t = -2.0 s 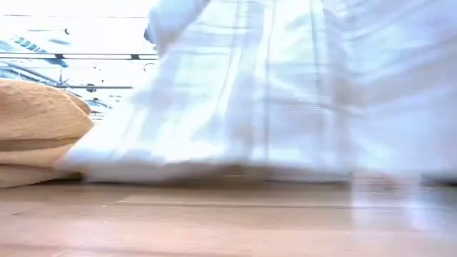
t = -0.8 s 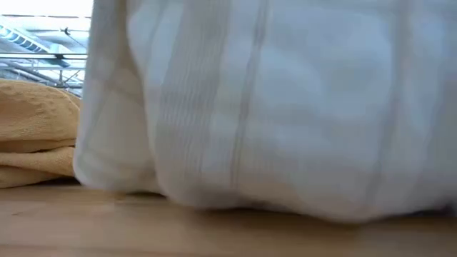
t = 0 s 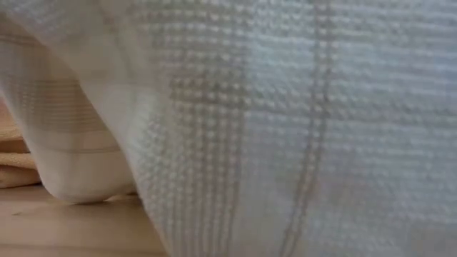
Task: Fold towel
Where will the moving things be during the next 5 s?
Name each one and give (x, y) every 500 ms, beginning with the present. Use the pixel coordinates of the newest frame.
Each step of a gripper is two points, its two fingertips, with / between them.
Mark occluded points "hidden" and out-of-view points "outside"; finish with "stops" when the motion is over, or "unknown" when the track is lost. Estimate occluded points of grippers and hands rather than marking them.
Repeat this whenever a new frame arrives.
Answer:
white and beige plaid towel: (257, 114) (257, 114) (250, 121) (228, 128) stops

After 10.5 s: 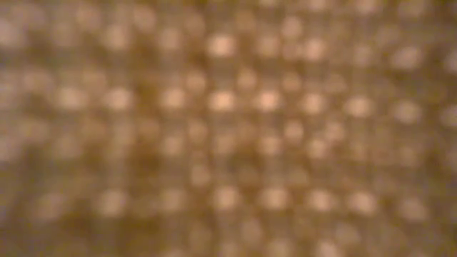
white and beige plaid towel: (228, 128) (239, 137) (249, 146) (246, 157) (246, 158) (246, 158) (254, 148) (259, 138) (274, 131) (282, 128) (280, 131)
right gripper: outside outside (398, 52)/(396, 47) (436, 111)/(407, 107) (425, 130)/(393, 125) (428, 139)/(407, 136) outside outside outside outside outside

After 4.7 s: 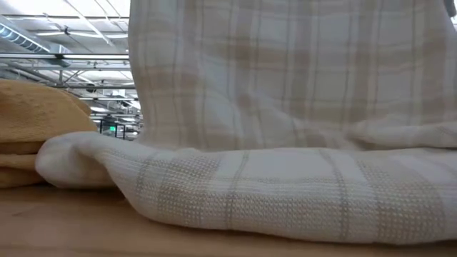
white and beige plaid towel: (282, 128) (278, 132) (274, 176) (271, 182) (271, 182) (271, 182) (275, 178) (290, 132) (298, 94) (300, 71) (300, 58)
left gripper: outside (156, 24)/(159, 23) (149, 59)/(159, 58) (131, 40)/(151, 50) (109, 126)/(133, 127) (91, 148)/(121, 151) (104, 151)/(111, 151) (130, 76)/(136, 76) outside outside outside

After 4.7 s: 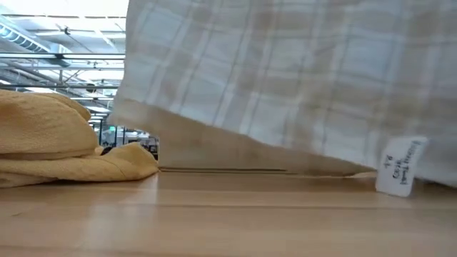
white and beige plaid towel: (300, 61) (300, 56) (300, 51) (286, 36) (253, 20) (280, 61) (301, 77) (282, 59) (263, 46) (278, 81) (299, 108)

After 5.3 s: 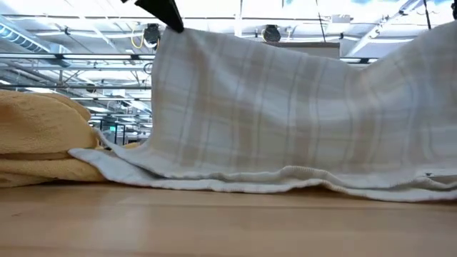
white and beige plaid towel: (303, 120) (300, 127) (300, 137) (300, 147) (301, 150) (303, 157) (305, 157) (312, 155) (320, 154) (292, 131) (255, 102)
left gripper: (178, 31)/(181, 30) (207, 4)/(211, 1) outside outside outside outside outside outside outside outside outside

